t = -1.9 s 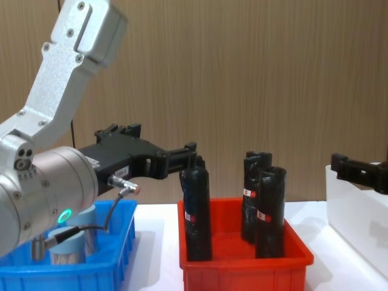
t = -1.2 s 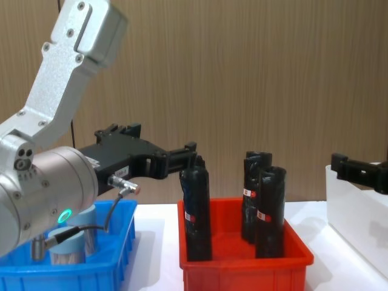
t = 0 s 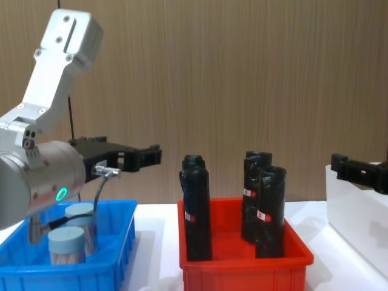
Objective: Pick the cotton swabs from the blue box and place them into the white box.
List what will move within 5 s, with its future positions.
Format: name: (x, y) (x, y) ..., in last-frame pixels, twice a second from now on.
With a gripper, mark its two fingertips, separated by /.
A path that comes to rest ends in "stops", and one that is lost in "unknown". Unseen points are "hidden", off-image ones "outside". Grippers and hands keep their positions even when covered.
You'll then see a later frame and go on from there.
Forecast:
left gripper: (102, 144)/(158, 155) (82, 175)/(133, 179) (69, 201)/(116, 201) (65, 218)/(110, 218) (58, 228)/(102, 227) (56, 225)/(100, 225) (61, 209)/(106, 211) (58, 205)/(104, 208) (53, 216)/(99, 218) (54, 225)/(96, 227) (59, 232)/(94, 234)

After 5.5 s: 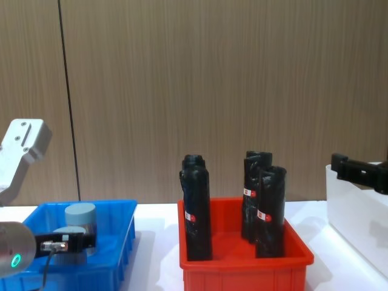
clear swab jar with blue lid: (70, 255) (89, 218) (126, 177) (174, 134) (220, 107) (254, 108) (270, 109) (275, 109) stops
left gripper: (63, 239)/(93, 241) (81, 202)/(111, 204) (117, 158)/(145, 161) (166, 110)/(191, 113) (213, 83)/(237, 83) (247, 85)/(272, 83) (262, 86)/(289, 83) (266, 86)/(294, 83) stops
right gripper: (335, 162)/(387, 154) (335, 162)/(387, 154) (335, 162)/(387, 154) (335, 162)/(387, 154) (335, 162)/(387, 154) (335, 162)/(387, 154) (335, 162)/(387, 154) (325, 162)/(379, 151) (308, 157)/(359, 143) (291, 147)/(340, 133) (279, 140)/(325, 128)

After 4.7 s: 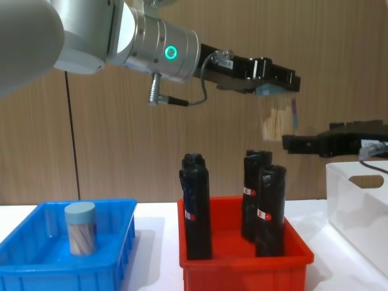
clear swab jar with blue lid: (277, 109) (277, 109) (277, 109) (277, 109) (276, 106) (276, 103) (284, 107) (316, 121) (354, 131) (377, 137) hidden
left gripper: (268, 86)/(297, 84) (268, 86)/(297, 84) (268, 86)/(297, 84) (268, 86)/(297, 84) (265, 86)/(297, 82) (257, 89)/(303, 82) stops
right gripper: (286, 143)/(333, 130) (274, 138)/(319, 128) (262, 132)/(305, 125) (258, 130)/(289, 126) (256, 126)/(278, 123) (257, 123)/(278, 120) (265, 127)/(286, 124) (297, 140)/(318, 137) (335, 149)/(357, 147) (361, 158)/(382, 156) (368, 167)/(387, 165)

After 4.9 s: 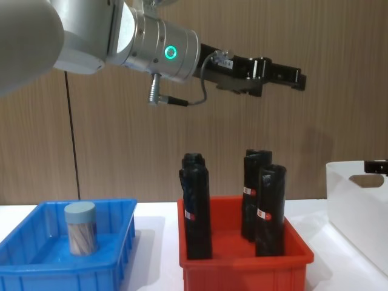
left gripper: (257, 89)/(303, 82) (257, 89)/(303, 82) (257, 89)/(303, 82) (255, 90)/(301, 84) (243, 98)/(289, 95) (211, 117)/(258, 121) (186, 127)/(233, 140) (164, 130)/(215, 148) (142, 132)/(197, 154) (136, 132)/(192, 155) (136, 132)/(192, 155)
right gripper: (367, 167)/(387, 164) (369, 168)/(387, 165) (369, 168)/(387, 166) (370, 168)/(387, 166) (369, 169)/(387, 166) (362, 170)/(387, 166) (353, 170)/(387, 164) (345, 167)/(387, 160) (337, 163)/(387, 155) stops

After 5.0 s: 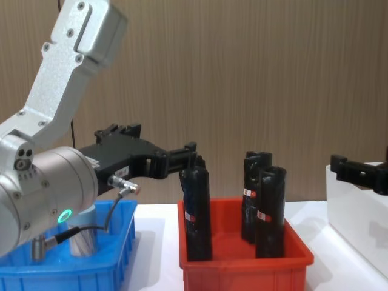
black garbage bag roll: (270, 215) (270, 215) (270, 215) (270, 215) (270, 215) (270, 215) (270, 215) (270, 215) (269, 215) (283, 185) (296, 155)
right gripper: (334, 164)/(387, 155) (326, 173)/(376, 161) (310, 175)/(354, 164) (293, 175)/(332, 165) (276, 173)/(311, 166) (263, 172)/(295, 166) (256, 172)/(288, 166) (253, 177)/(280, 170) (250, 181)/(272, 175) (266, 149)/(287, 144) (281, 116)/(302, 113)

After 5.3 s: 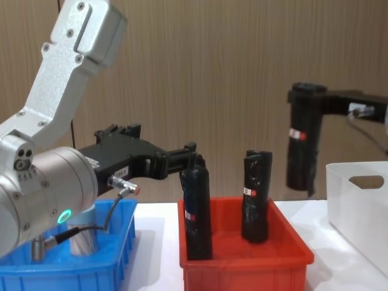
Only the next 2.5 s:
black garbage bag roll: (304, 138) (362, 115) hidden hidden hidden hidden
right gripper: (291, 97)/(311, 94) (346, 73)/(369, 70) outside outside outside outside

